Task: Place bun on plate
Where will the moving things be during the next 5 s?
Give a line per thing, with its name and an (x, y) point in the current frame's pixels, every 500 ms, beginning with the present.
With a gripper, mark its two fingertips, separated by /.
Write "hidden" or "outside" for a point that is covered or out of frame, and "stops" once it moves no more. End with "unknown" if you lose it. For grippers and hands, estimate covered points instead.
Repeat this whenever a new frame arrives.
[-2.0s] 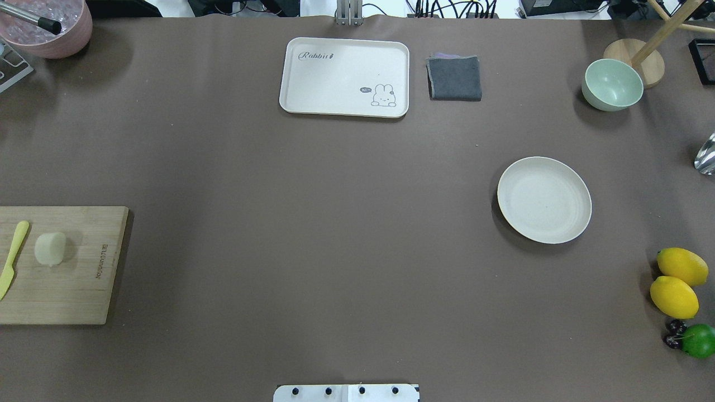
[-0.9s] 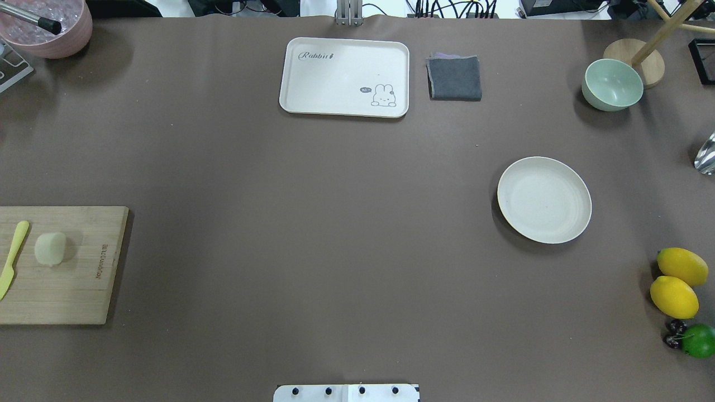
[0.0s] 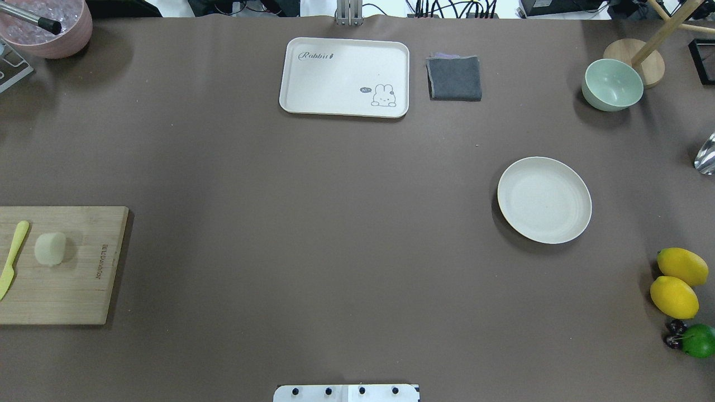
round white plate: (544, 200) (544, 200) (544, 200) (544, 200) (542, 203) (537, 209) (494, 203) (423, 190) (349, 207) (319, 226) (317, 228)
robot's right gripper: outside (656, 176)/(695, 172) (600, 198)/(635, 198) (578, 207)/(606, 211) (573, 211)/(596, 216) (581, 214)/(583, 214) (558, 203)/(559, 203) (477, 190)/(478, 191) (391, 217)/(392, 218) (362, 236)/(364, 236) (358, 208)/(382, 216)

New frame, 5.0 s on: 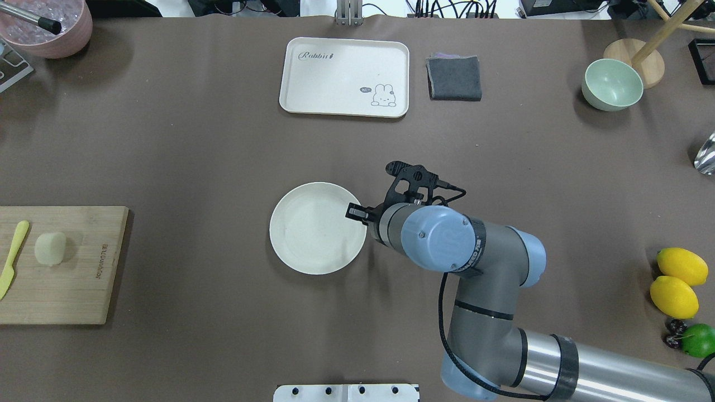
pale steamed bun: (50, 249) (50, 249) (50, 249) (50, 249) (52, 248) (60, 245) (90, 234) (193, 223) (304, 216) (319, 230) (320, 231)
robot's left gripper: outside outside/(3, 163) (16, 212)/(56, 212) (26, 237)/(66, 239) (41, 245)/(65, 247) (61, 241)/(66, 242) (122, 216)/(127, 216) (222, 196)/(226, 195) (304, 209)/(309, 208) (313, 228)/(332, 225) (307, 229)/(345, 223)
robot's right gripper: (360, 206)/(385, 214) (431, 131)/(476, 143) (571, 98)/(617, 105) (623, 105)/(669, 109) (637, 110)/(683, 113) (668, 119)/(714, 119) outside outside outside outside outside

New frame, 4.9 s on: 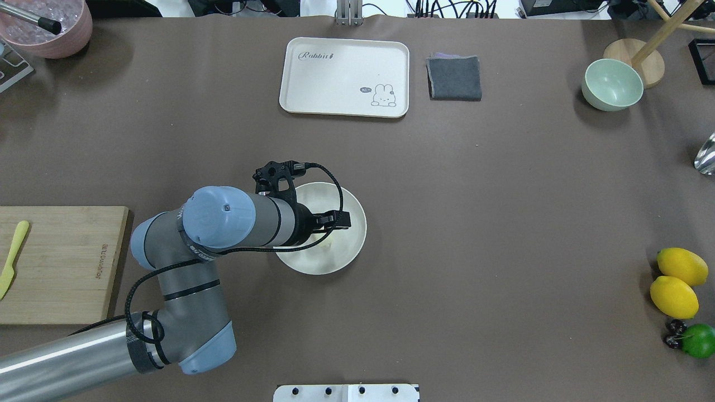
robot's left gripper: (306, 231)/(344, 225) (283, 208)/(324, 200) (156, 144)/(208, 146) outside outside outside outside outside outside stops

